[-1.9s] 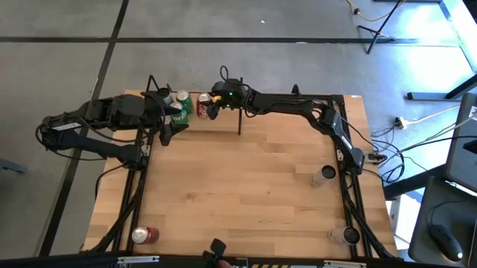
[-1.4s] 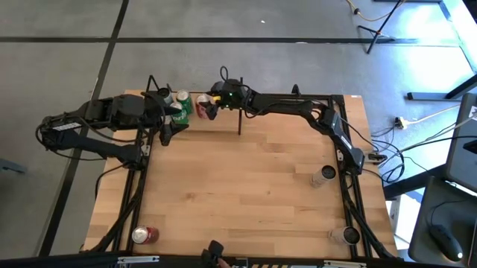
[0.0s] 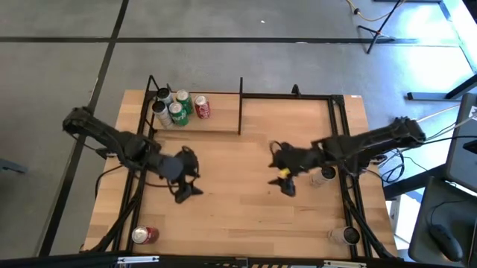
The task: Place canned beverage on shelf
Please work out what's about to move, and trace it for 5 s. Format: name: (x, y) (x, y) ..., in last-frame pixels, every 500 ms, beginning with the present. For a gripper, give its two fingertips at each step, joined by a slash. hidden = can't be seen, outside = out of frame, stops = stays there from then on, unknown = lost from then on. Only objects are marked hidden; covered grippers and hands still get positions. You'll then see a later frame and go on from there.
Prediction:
red soda can: (145, 235) (145, 235) (145, 235) (145, 235) hidden hidden hidden (146, 235) (148, 235) hidden (182, 190)
robot's left gripper: (201, 177)/(203, 192) (155, 216)/(164, 225) (138, 218)/(149, 228) (138, 222)/(152, 234) (138, 234)/(151, 248) (136, 231)/(149, 246) (133, 228)/(148, 241) (135, 231)/(149, 247) (139, 231)/(148, 245) (152, 222)/(156, 234) (181, 183)/(179, 195)
robot's right gripper: (268, 183)/(269, 169) (278, 197)/(278, 182) (276, 191)/(277, 176) (275, 189)/(277, 174) stops

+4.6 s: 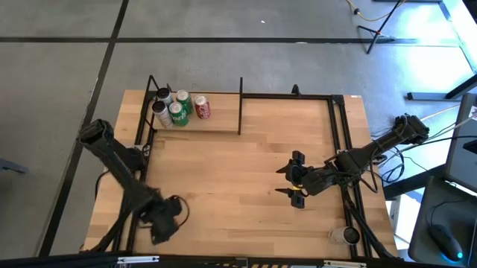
red soda can: hidden (182, 190) (187, 182) (188, 182) (188, 182) (189, 182) (189, 182) (189, 182) (189, 182) hidden hidden
robot's left gripper: (158, 216)/(161, 229) (184, 177)/(181, 189) (187, 172)/(181, 182) (191, 171)/(182, 186) (191, 164)/(195, 182) (175, 166)/(189, 175) (176, 162)/(191, 170) (181, 164)/(198, 172) (181, 168)/(198, 176) (177, 176)/(194, 184) (182, 177)/(196, 184)
robot's right gripper: (275, 189)/(277, 173) (274, 186)/(277, 171) (272, 178)/(275, 164) (272, 179)/(275, 165) (272, 182)/(275, 167) (277, 182)/(278, 167) stops

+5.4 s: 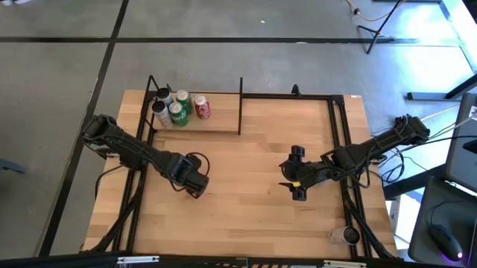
red soda can: hidden hidden (196, 137) (197, 129) (198, 121) (199, 117) stops
robot's left gripper: (184, 177)/(193, 185) (191, 155)/(196, 167) (201, 119)/(200, 131) (195, 112)/(195, 124) (196, 110)/(196, 121) (196, 107)/(197, 121) (196, 106)/(197, 120) (196, 100)/(197, 114) (201, 91)/(204, 106) (227, 107)/(230, 123) (244, 134)/(247, 150)
robot's right gripper: (279, 182)/(279, 167) (273, 162)/(275, 147) (272, 134)/(278, 122) (275, 124)/(281, 112) (275, 121)/(280, 110) (274, 122)/(280, 110) (274, 121)/(280, 110) (274, 121)/(280, 110) (274, 121)/(279, 110) (273, 124)/(278, 112) (285, 150)/(288, 137)

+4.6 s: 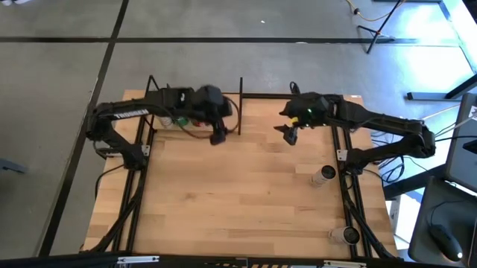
silver can with black top: (323, 176) (323, 176) (323, 176) (323, 176) (323, 176) (323, 176) (323, 176) (293, 181) (259, 174) (247, 165) (247, 164)
robot's left gripper: (230, 114)/(233, 130) (248, 136)/(251, 152) (255, 151)/(258, 168) (252, 156)/(256, 173) (252, 157)/(256, 173) (252, 157)/(256, 173) (251, 157)/(255, 174) (236, 153)/(238, 171) (206, 143)/(209, 161) (203, 151)/(206, 166) (203, 151)/(206, 167)
robot's right gripper: (274, 127)/(279, 115) (291, 158)/(293, 145) (312, 185)/(311, 171) (327, 173)/(332, 161) (324, 179)/(329, 167) (322, 178)/(327, 165) (322, 178)/(326, 168) (298, 181)/(300, 170) (263, 173)/(265, 161) (248, 163)/(250, 153) (248, 163)/(251, 153)

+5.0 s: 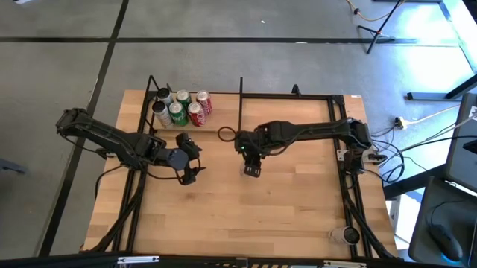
silver can with black top: (247, 164) (247, 162) (247, 162) (246, 162) (242, 158) (237, 155) (228, 142) (220, 119) (223, 102) (221, 104) (219, 105)
robot's left gripper: (203, 151)/(206, 167) (203, 151)/(206, 167) (207, 154)/(210, 169) (206, 155)/(210, 169) (207, 155)/(210, 169) (205, 157)/(208, 171) (194, 148)/(194, 164) (187, 142)/(187, 158) (185, 135)/(186, 150) (185, 132)/(187, 146) (185, 132)/(187, 146)
robot's right gripper: (248, 163)/(251, 153) (245, 163)/(248, 149) (243, 162)/(244, 146) (242, 167)/(244, 151) (241, 169)/(243, 154) (239, 164)/(242, 154) (223, 144)/(226, 134) (211, 111)/(216, 102) (218, 97)/(223, 90) (216, 104)/(221, 96) (213, 104)/(220, 93)

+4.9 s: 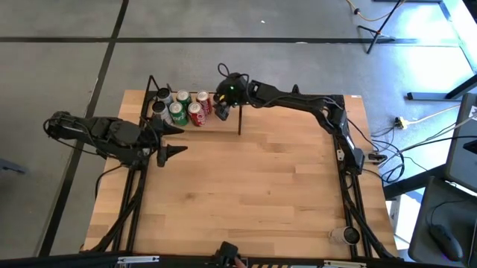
silver can with black top: (344, 235) (344, 235) (344, 235) (344, 235) (344, 235) (344, 235) (344, 235) (338, 234) (296, 206) (257, 173) (244, 159)
robot's left gripper: (185, 132)/(187, 146) (185, 133)/(187, 147) (191, 139)/(193, 153) (211, 160)/(210, 174) (219, 178)/(221, 191) (220, 182)/(222, 193) (220, 181)/(223, 192) (219, 182)/(222, 194) (204, 174)/(204, 187) (193, 158)/(193, 172) (192, 158)/(193, 172)
robot's right gripper: (214, 105)/(220, 95) (222, 105)/(230, 92) (250, 155)/(256, 137) (289, 200)/(295, 180) (332, 232)/(336, 211) (355, 246)/(358, 225) (348, 247)/(351, 227) (344, 238)/(346, 226) (299, 216)/(301, 204) (259, 170)/(261, 159) (250, 159)/(252, 149)

